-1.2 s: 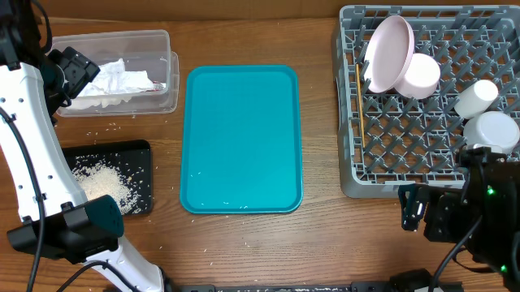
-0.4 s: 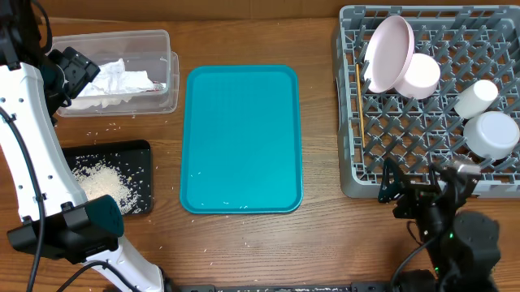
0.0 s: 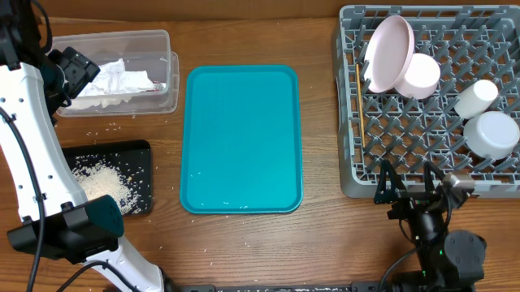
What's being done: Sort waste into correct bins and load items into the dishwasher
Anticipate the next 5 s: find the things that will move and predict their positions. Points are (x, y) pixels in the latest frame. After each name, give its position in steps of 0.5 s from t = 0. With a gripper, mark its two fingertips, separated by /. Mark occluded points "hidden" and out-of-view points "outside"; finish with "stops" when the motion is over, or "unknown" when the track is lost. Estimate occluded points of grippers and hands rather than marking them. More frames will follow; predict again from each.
robot's left gripper: (59, 118)/(91, 80) (59, 118)/(91, 81) (59, 118)/(91, 81) (59, 118)/(91, 80) (59, 118)/(91, 81) (59, 118)/(91, 80) (59, 118)/(91, 80) (55, 119)/(88, 82) (62, 121)/(107, 89) (120, 153)/(165, 139) (151, 170)/(190, 166)

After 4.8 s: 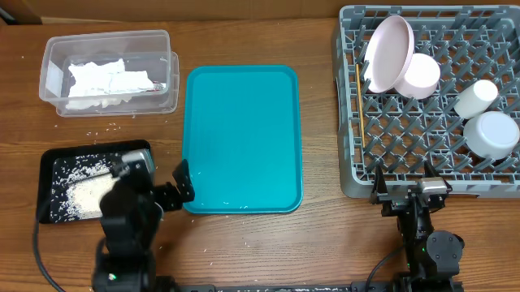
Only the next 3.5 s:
robot's left gripper: (145, 168)/(185, 161) (154, 173)/(193, 172) (140, 171)/(184, 171) stops

